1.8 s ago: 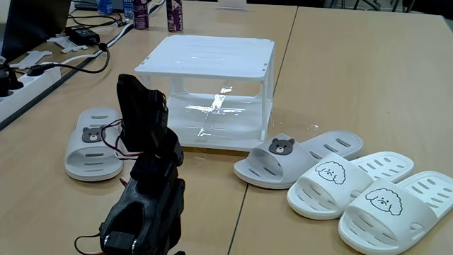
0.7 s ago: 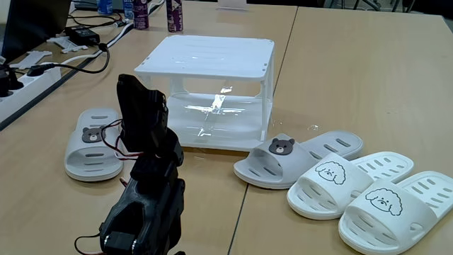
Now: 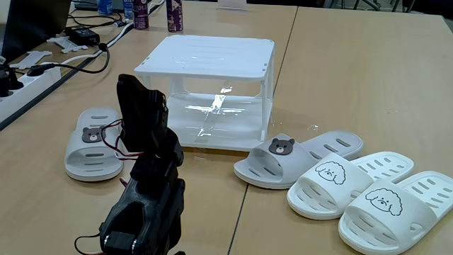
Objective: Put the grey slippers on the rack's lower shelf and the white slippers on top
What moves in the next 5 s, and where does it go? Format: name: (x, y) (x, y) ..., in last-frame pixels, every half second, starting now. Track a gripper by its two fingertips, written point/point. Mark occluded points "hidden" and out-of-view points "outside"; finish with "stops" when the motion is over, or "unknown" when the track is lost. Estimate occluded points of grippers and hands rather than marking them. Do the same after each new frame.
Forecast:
grey bear slipper: (94, 144) (94, 144) (94, 144) (94, 144) (94, 144) (94, 144) (92, 142) (85, 137) (123, 136) (157, 130) (173, 117)
gripper: (124, 78)/(124, 78) (124, 78)/(124, 78) (189, 46)/(189, 46) (122, 126)/(122, 126) (81, 118)/(79, 132) (92, 131)/(91, 145) (86, 126)/(84, 143) (86, 118)/(86, 119) (122, 107)/(122, 107) (167, 101)/(167, 101) (174, 93)/(174, 94)

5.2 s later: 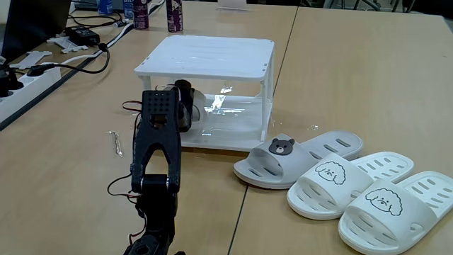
grey bear slipper: (297, 159) (297, 159) (297, 159) (297, 159) (297, 159) (297, 159) (298, 151) (299, 142) (299, 132) (259, 130) (217, 133)
gripper: (184, 81)/(184, 82) (172, 87)/(170, 98) (172, 95)/(169, 109) (168, 97)/(166, 106) (193, 145)/(193, 145) (266, 146)/(262, 156) (281, 135)/(278, 149) (297, 132)/(296, 133) (291, 101)/(290, 102) (248, 111)/(248, 112) (182, 114)/(182, 114)

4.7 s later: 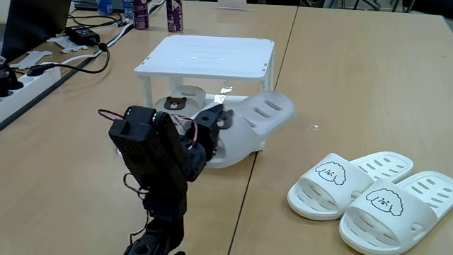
grey bear slipper: (239, 130) (201, 135) (214, 126) (239, 113) (236, 117) (234, 120) stops
white puppy slipper: (348, 185) (348, 185) (348, 185) (348, 185) (348, 185) (348, 185) (348, 185) (348, 185) (353, 182) (367, 141) (318, 65)
gripper: (224, 106)/(224, 107) (177, 114)/(177, 114) (205, 98)/(205, 99) (228, 88)/(227, 92) (235, 99)/(230, 116) (207, 113)/(207, 113) (291, 180)/(291, 180) (322, 167)/(318, 181) (350, 159)/(345, 175) (373, 124)/(373, 124) (359, 7)/(359, 7)

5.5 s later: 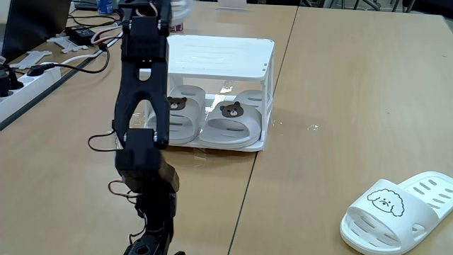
white puppy slipper: (163, 7) (154, 10) (170, 40) (176, 47) stops
white puppy slipper: (400, 212) (400, 212) (400, 212) (400, 212) (400, 212) (400, 212) (400, 212) (400, 212) (401, 213) (415, 191) (416, 135)
gripper: outside outside (175, 14)/(174, 23) (187, 25)/(184, 42) (185, 30)/(181, 49) (237, 86)/(237, 87) (317, 193)/(317, 193) (376, 204)/(371, 218) (383, 189)/(378, 204) (413, 186)/(412, 187) (438, 95)/(437, 96)

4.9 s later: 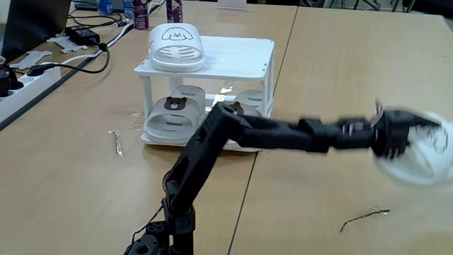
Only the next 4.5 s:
white puppy slipper: (436, 148) (337, 81) (239, 13) (239, 34) (234, 43) (231, 45) (229, 49) stops
gripper: (440, 124)/(440, 125) outside outside (243, 12)/(243, 13) (239, 23)/(239, 24) (234, 27)/(232, 35) (227, 36)/(224, 49) (220, 34)/(216, 49) outside (161, 29)/(161, 29)

